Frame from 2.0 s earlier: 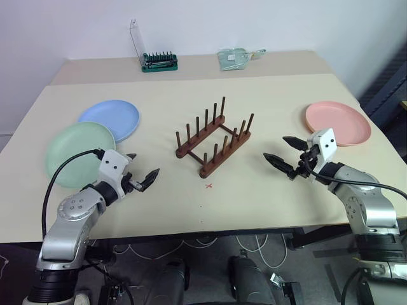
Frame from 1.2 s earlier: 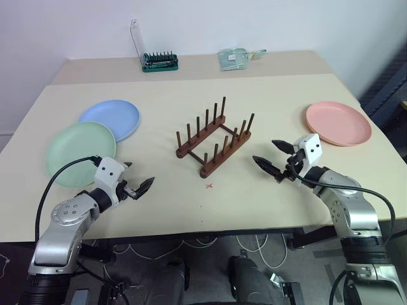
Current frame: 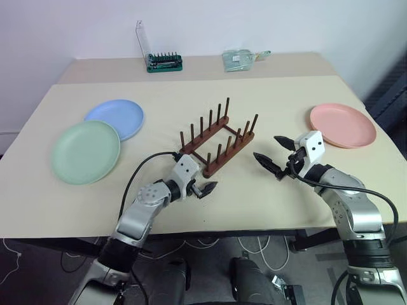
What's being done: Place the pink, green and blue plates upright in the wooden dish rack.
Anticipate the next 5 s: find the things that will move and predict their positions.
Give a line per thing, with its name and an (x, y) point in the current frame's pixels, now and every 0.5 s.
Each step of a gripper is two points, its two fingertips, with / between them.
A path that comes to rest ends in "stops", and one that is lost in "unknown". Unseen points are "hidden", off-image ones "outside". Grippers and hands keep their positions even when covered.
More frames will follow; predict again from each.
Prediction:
wooden dish rack: (218, 141) (219, 139) (235, 151) (237, 150) (235, 149) (235, 142) (233, 137) (232, 136) (232, 136) (231, 135) (238, 137)
pink plate: (343, 125) (345, 127) (347, 128) (342, 126) (339, 125) (341, 126) (339, 125) (338, 124) (337, 97) (334, 54) (286, 63)
left gripper: (199, 165)/(218, 182) (202, 158)/(217, 169) (209, 171)/(217, 182) (201, 171)/(207, 184) (195, 176)/(199, 183) (207, 167)/(210, 171) (203, 162)/(206, 164) (219, 165)/(221, 167) (224, 165)/(226, 167) stops
right gripper: (253, 152)/(273, 137) (254, 154)/(275, 137) (273, 177)/(293, 161) (275, 183)/(289, 172) (271, 176)/(274, 173) (264, 163)/(267, 160) (267, 160)/(269, 157) (313, 145)/(326, 138) (319, 117)/(331, 109) (311, 84)/(321, 79) (287, 80)/(291, 79)

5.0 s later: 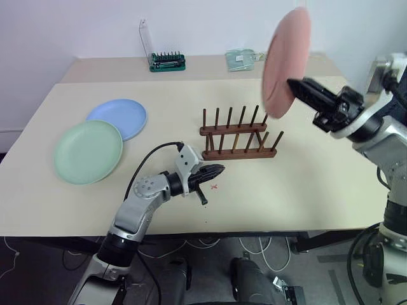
pink plate: (286, 63) (280, 85) (276, 99) (272, 109) (273, 111) (271, 112) stops
green plate: (88, 152) (87, 152) (87, 152) (83, 153) (83, 153) (81, 153) (85, 152) (122, 124) (158, 88) (184, 66) (189, 65)
blue plate: (116, 120) (114, 120) (114, 120) (111, 121) (111, 120) (109, 119) (109, 119) (106, 118) (105, 120) stops
left gripper: (223, 166)/(225, 168) (223, 166)/(225, 168) (223, 165)/(224, 168) (199, 146)/(203, 149) (75, 109)/(102, 106) (60, 180)/(70, 168) (62, 178)/(64, 176) (87, 136)/(90, 134) (117, 90)/(120, 88) (132, 58)/(139, 55) (95, 39)/(119, 30)
right gripper: (287, 80)/(291, 79) (284, 96)/(288, 95) (284, 98)/(289, 97) (300, 66)/(316, 54) (209, 144)/(216, 119) (200, 156)/(206, 135) (203, 158)/(209, 136) (197, 147)/(201, 120) (189, 133)/(192, 101) (185, 120)/(188, 89) (189, 107)/(189, 97)

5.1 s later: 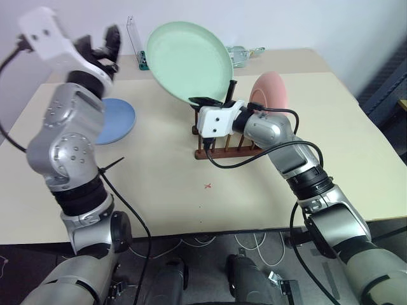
green plate: (189, 64) (217, 51) (232, 75) (237, 98) (239, 112) stops
blue plate: (103, 121) (106, 120) (105, 121) (105, 121) (105, 121) (105, 121) (107, 118) (126, 97) (171, 53) (178, 55) (185, 57)
left gripper: (88, 36)/(115, 25) (103, 101)/(127, 105) (145, 119)/(166, 128) (159, 125)/(178, 137) (150, 126)/(169, 135) (83, 121)/(103, 111) (88, 136)/(99, 128) (97, 111)/(100, 109) (130, 60)/(134, 58) (115, 48)/(132, 39) (100, 37)/(131, 21)
right gripper: (190, 105)/(189, 98) (212, 74)/(219, 72) (225, 74)/(238, 71) (226, 81)/(247, 75) (220, 91)/(245, 73) (178, 124)/(192, 86) (172, 132)/(184, 96) (177, 133)/(187, 97) (182, 127)/(189, 91) (186, 120)/(188, 97) (189, 113)/(188, 103)

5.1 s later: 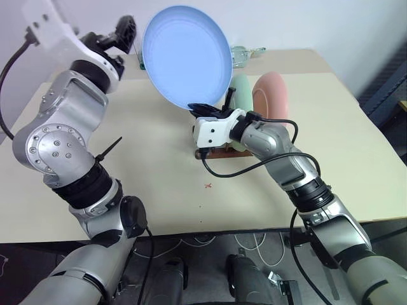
green plate: (239, 112) (237, 112) (235, 112) (234, 112) (236, 112) (241, 113) (249, 114) (252, 114) (245, 114) (240, 114) (241, 115)
blue plate: (187, 58) (178, 58) (188, 68) (198, 83) (197, 95) (200, 105) (205, 113) (208, 114) stops
left gripper: (95, 34)/(130, 16) (80, 93)/(111, 84) (128, 143)/(155, 150) (149, 150)/(172, 164) (155, 156)/(176, 172) (157, 158)/(178, 173) (161, 159)/(182, 176) (185, 158)/(203, 179) (190, 153)/(211, 173) (184, 153)/(206, 172) (160, 160)/(182, 176)
right gripper: (189, 111)/(188, 105) (175, 99)/(179, 94) (181, 86)/(188, 83) (192, 88)/(198, 87) (191, 96)/(196, 95) (198, 100)/(208, 94) (211, 99)/(229, 83) (263, 139)/(266, 134) (257, 139)/(258, 135) (261, 152)/(263, 148) (284, 166)/(286, 163)

